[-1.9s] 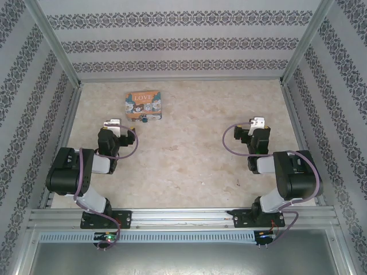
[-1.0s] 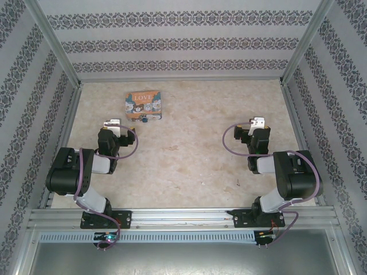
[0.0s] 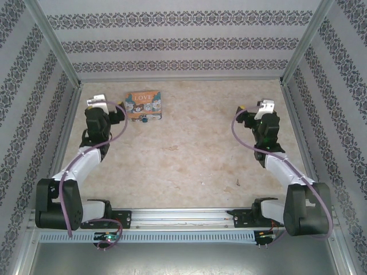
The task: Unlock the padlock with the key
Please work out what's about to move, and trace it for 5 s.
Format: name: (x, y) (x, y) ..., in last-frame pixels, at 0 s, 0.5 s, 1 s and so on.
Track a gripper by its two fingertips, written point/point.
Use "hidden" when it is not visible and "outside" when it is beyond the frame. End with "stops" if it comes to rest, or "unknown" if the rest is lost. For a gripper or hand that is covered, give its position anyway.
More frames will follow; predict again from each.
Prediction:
orange LOVE box: (144, 106) (144, 106) (145, 106) (149, 106) (161, 113) (175, 123) (186, 131) (191, 135) stops
small blue padlock: (144, 119) (144, 119) (145, 119) (149, 119) (161, 126) (174, 137) (182, 146) (186, 150) stops
robot's left gripper: (97, 107)/(118, 104) (106, 108)/(122, 99) (121, 105)/(134, 97) (129, 108)/(141, 99) (138, 109)/(150, 102) (158, 121)/(172, 117) (170, 131)/(184, 128) (174, 132)/(187, 129) (157, 123)/(172, 121) (144, 129)/(160, 126) (143, 131)/(159, 127)
robot's right gripper: (242, 107)/(263, 109) (194, 99)/(210, 104) (169, 95)/(182, 101) (155, 97)/(168, 104) (158, 104)/(172, 109) (177, 124)/(191, 129) (189, 137)/(204, 142) (193, 141)/(210, 145) (221, 144)/(238, 152) (236, 177)/(246, 182) (238, 183)/(245, 187)

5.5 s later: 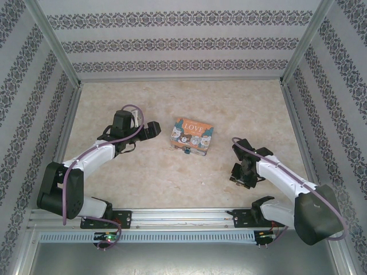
small metal keys on a ring: (238, 183) (238, 183) (238, 183) (238, 183) (238, 183) (236, 181) (233, 174) hidden hidden hidden hidden
robot's left gripper: (143, 132)/(158, 128) (142, 133)/(158, 128) (142, 135)/(157, 130) (141, 134)/(156, 130) (141, 135)/(156, 130) (141, 135)/(155, 130) (137, 130)/(151, 123) (147, 128)/(154, 115) (165, 122)/(161, 105) (177, 121)/(171, 106) (177, 118)/(172, 108)
robot's right gripper: (235, 181)/(242, 185) (233, 180)/(240, 183) (234, 182)/(241, 184) (235, 185)/(241, 186) (235, 184)/(239, 185) (237, 184)/(237, 184) (231, 166)/(231, 166) (214, 138)/(214, 138) (190, 121)/(190, 121) (177, 113)/(177, 113) (173, 115)/(173, 115)

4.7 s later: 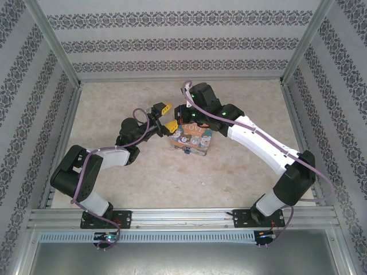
robot's left gripper: (177, 120)/(171, 106) (176, 117)/(173, 109) (175, 116)/(173, 112) (175, 115)/(174, 113) (175, 115)/(174, 113) (175, 115)/(175, 113) (170, 113)/(170, 113) (165, 102)/(165, 102) (165, 105)/(165, 105) stops
robot's right gripper: (176, 113)/(176, 113) (173, 115)/(173, 115) (173, 116)/(173, 116) (173, 116)/(173, 116) (174, 117)/(174, 117) (175, 118)/(175, 118) (177, 117)/(181, 117) (180, 111)/(185, 112) (167, 115)/(170, 115) (162, 115)/(164, 115) (162, 115)/(162, 115)

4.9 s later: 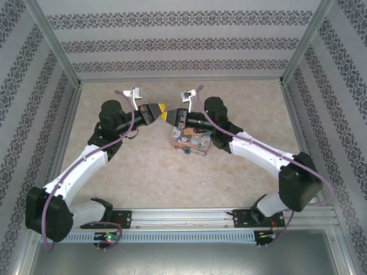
robot's left gripper: (165, 106)/(165, 106) (158, 106)/(162, 105) (144, 116)/(153, 119) (151, 142)/(161, 145) (159, 147)/(169, 152) (167, 152)/(176, 158) (170, 151)/(179, 155) (175, 150)/(183, 152) (177, 147)/(185, 149) (179, 147)/(185, 148) (180, 146)/(187, 147)
robot's right gripper: (161, 115)/(162, 115) (167, 115)/(167, 115) (187, 125)/(187, 125) (194, 133)/(194, 133) (194, 135)/(194, 135) (192, 136)/(192, 136) (189, 134)/(189, 134) stops

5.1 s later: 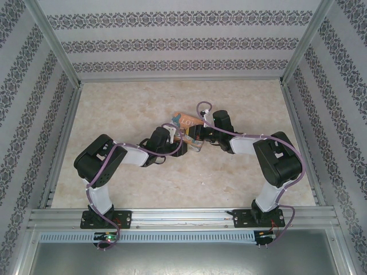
small metal keys on a ring: hidden hidden hidden hidden hidden (202, 154) (201, 150) (201, 149) (200, 148) stops
robot's left gripper: (181, 146)/(187, 147) (183, 146)/(187, 146) (185, 146)/(188, 147) (186, 149)/(189, 149) (189, 148)/(192, 148) stops
robot's right gripper: (187, 132)/(187, 132) (187, 132)/(187, 132) (188, 133)/(188, 133) (204, 140)/(204, 140) (203, 162)/(203, 162) (200, 161)/(200, 161) (197, 157)/(197, 157) (196, 155)/(196, 155) stops

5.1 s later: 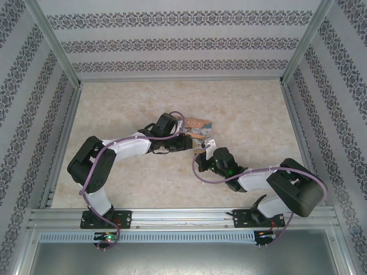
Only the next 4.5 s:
orange LOVE box: (193, 132) (192, 132) (192, 132) (192, 132) (191, 131) (189, 130) (188, 129) stops
small metal keys on a ring: (198, 147) (197, 147) (197, 146) (197, 146) (195, 145) (194, 144) (193, 142) (192, 140) (191, 142) (190, 144)
robot's right gripper: (195, 153)/(195, 153) (195, 152)/(195, 152) (195, 152)/(195, 152) (196, 151)/(196, 151) (194, 149)/(194, 149) (191, 148)/(191, 148) (191, 146)/(191, 146) (190, 143)/(190, 143) (188, 145)/(188, 145) (187, 149)/(187, 149)

